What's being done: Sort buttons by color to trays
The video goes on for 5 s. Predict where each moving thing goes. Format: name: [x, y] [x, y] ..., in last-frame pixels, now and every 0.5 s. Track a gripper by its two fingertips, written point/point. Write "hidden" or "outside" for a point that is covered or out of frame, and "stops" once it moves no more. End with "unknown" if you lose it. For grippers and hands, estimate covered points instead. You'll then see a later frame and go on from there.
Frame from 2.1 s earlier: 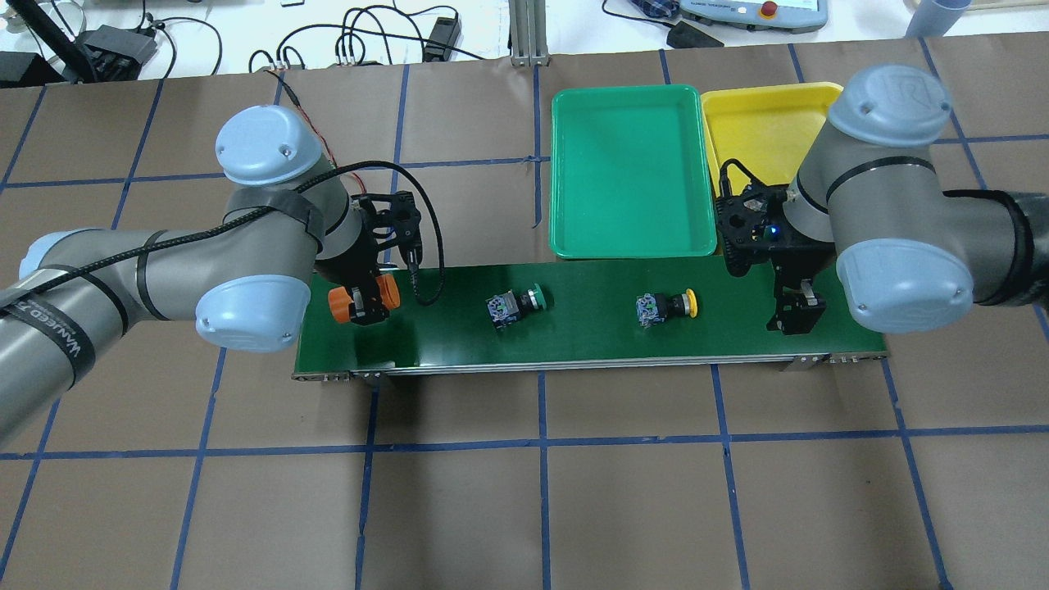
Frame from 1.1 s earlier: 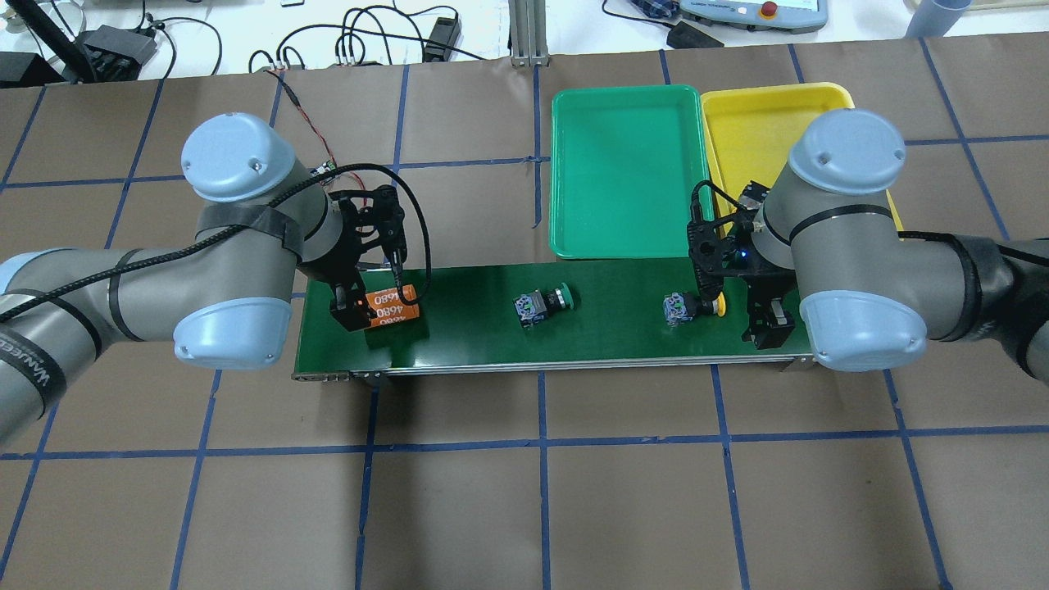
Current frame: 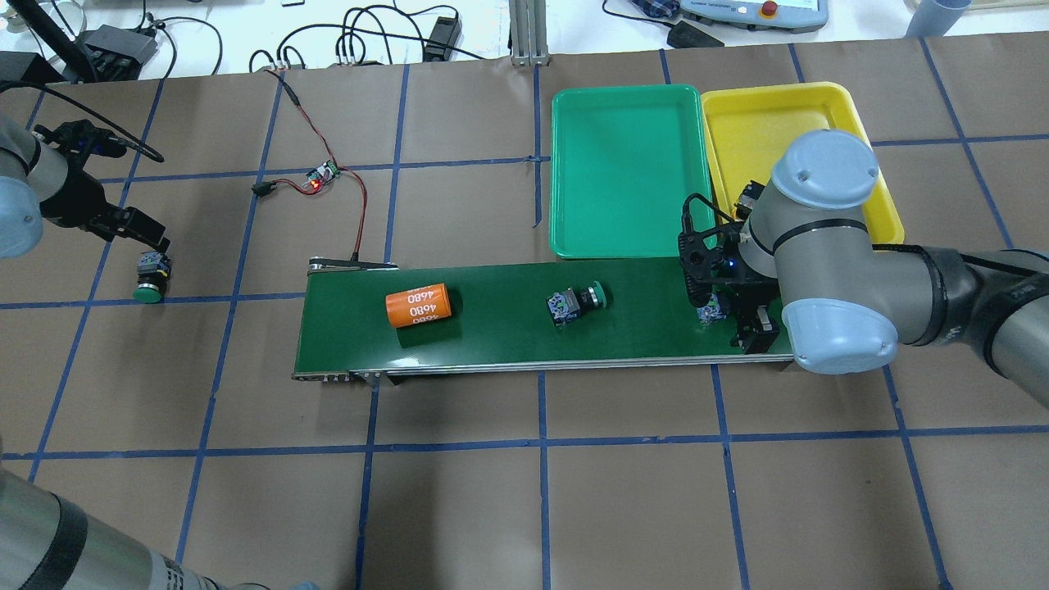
orange cylinder with white print: [418, 305] [433, 305] [447, 305] [462, 304] [477, 304] [492, 303] [508, 302] [523, 302] [538, 302] [553, 302] [570, 303]
green push button: [577, 302] [593, 301] [608, 300] [623, 299] [637, 299] [652, 298] [667, 298] [682, 297] [697, 297] [712, 296] [728, 295]
yellow push button: [724, 305] [740, 305] [754, 302] [777, 260] [799, 219] [815, 192] hidden hidden [823, 223] hidden hidden
green push button: [151, 277] [151, 277] [153, 276] [187, 263] [221, 250] [260, 247] [307, 267] [354, 287] [368, 300] [370, 319] [381, 326]
robot's left gripper: [114, 236]/[164, 245] [113, 254]/[166, 241] [128, 270]/[180, 254] [150, 275]/[175, 267] [178, 261]/[201, 251] [257, 246]/[280, 230] [308, 260]/[327, 239] [360, 291]/[371, 269] [353, 314]/[365, 292] [353, 329]/[365, 307] [340, 324]/[367, 272]
robot's right gripper: [735, 342]/[722, 284] [734, 342]/[721, 287] [732, 319]/[726, 292] [752, 246]/[744, 221] [779, 208]/[774, 184] [757, 201]/[755, 177] [751, 201]/[748, 177] [753, 214]/[746, 170] [758, 213]/[752, 166] [770, 255]/[760, 206] [783, 325]/[767, 273]

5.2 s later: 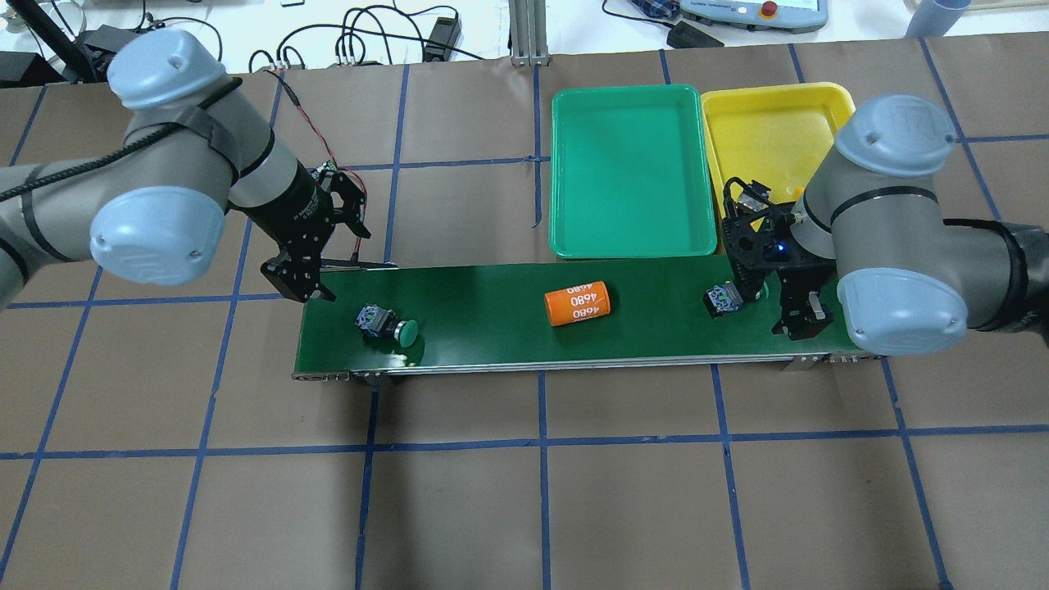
orange cylinder with white print: [577, 303] [593, 305] [606, 305] [621, 306] [636, 305] [649, 304] [663, 304] [677, 303] [691, 302] [705, 302] [718, 302]
green push button: [734, 295] [750, 297] [764, 297] [772, 272] [722, 208] [681, 188] [660, 199] [643, 210] stops
green push button: [387, 326] [402, 326] [416, 325] [430, 325] [444, 323] [458, 323] [471, 323] [485, 323] [498, 322] [512, 321] [524, 321]
robot's left gripper: [331, 298]/[362, 241] [263, 248]/[318, 193] [218, 227]/[293, 192] [229, 221]/[309, 209] [217, 199]/[300, 195] [205, 194]/[291, 186] [203, 219]/[290, 215] [196, 224]/[284, 218] [186, 232]/[276, 228] [188, 221]/[277, 217] [193, 224]/[281, 220]
robot's right gripper: [777, 330]/[760, 279] [766, 324]/[750, 274] [758, 324]/[743, 282] [756, 298]/[748, 273] [719, 214]/[713, 190] [644, 199]/[639, 176] [646, 212]/[636, 163] [691, 216]/[679, 158] [757, 238]/[745, 174] [758, 253]/[745, 191] [753, 262]/[740, 201]

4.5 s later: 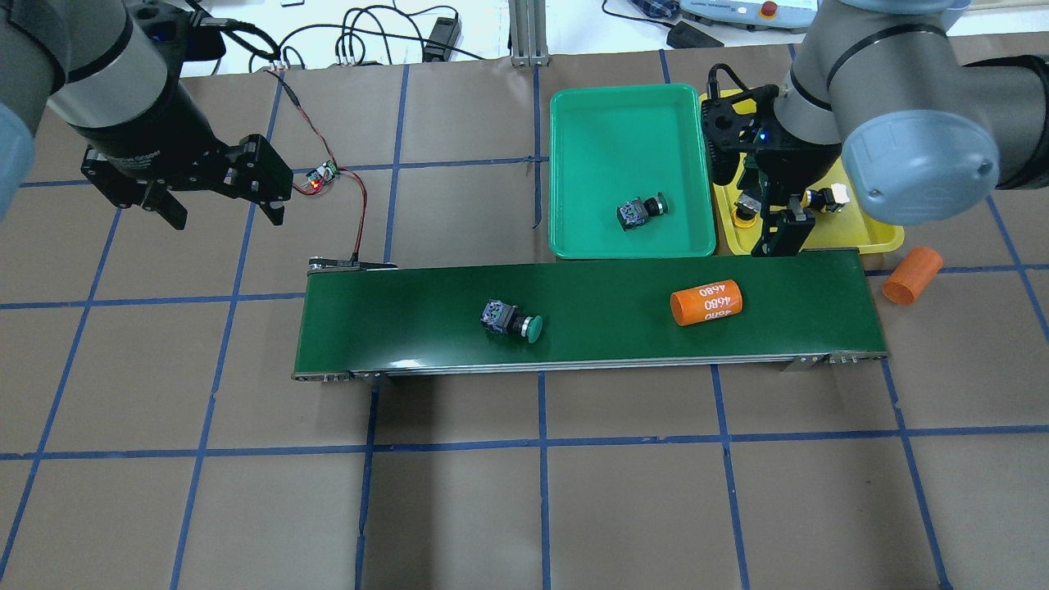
orange cylinder with white print: [706, 302] [719, 302] [734, 301] [746, 300] [760, 300] [775, 299] [790, 298] [805, 298] [818, 298] [829, 297] hidden
green push button: [513, 321] [525, 321] [539, 320] [552, 319] [565, 318] [579, 318] [594, 318] [608, 318] [623, 316] [638, 315] [652, 315]
robot's right gripper: [757, 253]/[745, 191] [752, 263]/[739, 202] [747, 274]/[732, 214] [744, 276]/[730, 217] [743, 278]/[728, 219] [746, 282]/[730, 223] [756, 292]/[738, 234] [751, 305]/[736, 247] [741, 325]/[729, 267] stops

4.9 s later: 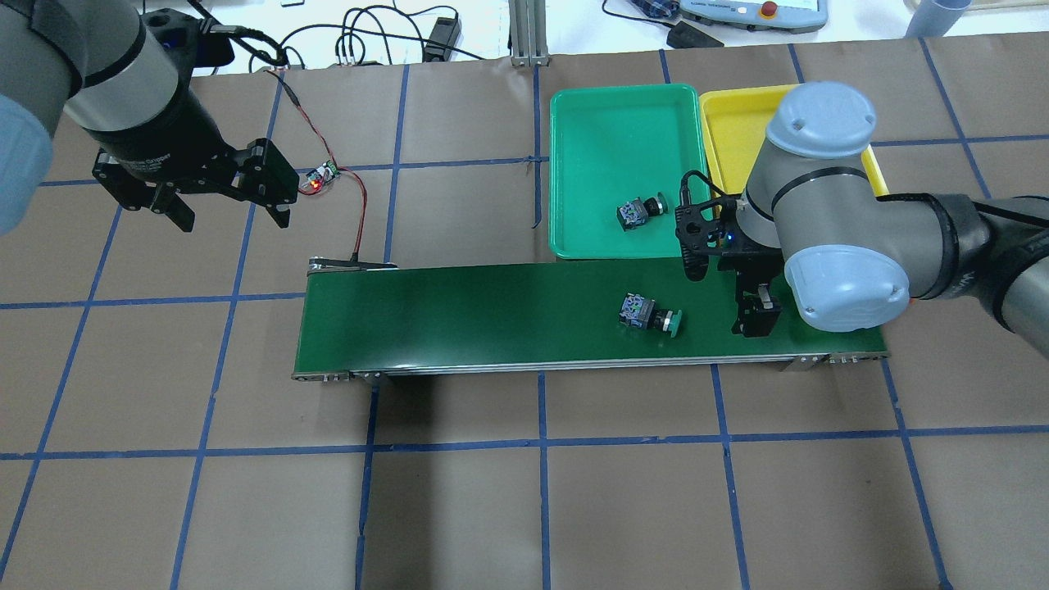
green push button: [651, 315] [666, 314] [680, 313] [694, 313] [708, 312] [723, 311] [735, 313] [734, 283] [694, 219] [656, 182] [640, 183]
robot's right gripper: [737, 330]/[725, 272] [734, 332]/[724, 274] [731, 333]/[725, 275] [727, 335]/[730, 279] [723, 338]/[730, 284] [722, 338]/[728, 290] [725, 333]/[729, 295] [726, 295]/[728, 272] [690, 221]/[688, 198] [645, 190]/[642, 169] [644, 194]/[641, 153]

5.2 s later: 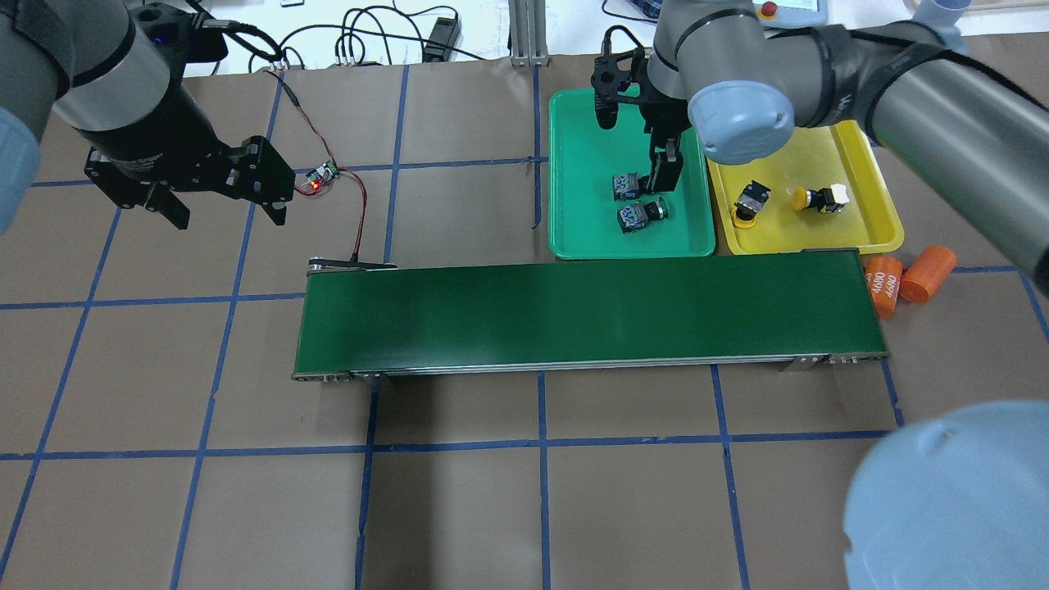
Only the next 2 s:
robot's right gripper: [654, 187]/[653, 133] [683, 186]/[693, 122] [679, 205]/[729, 153] [671, 182]/[755, 164] [693, 155]/[784, 150]

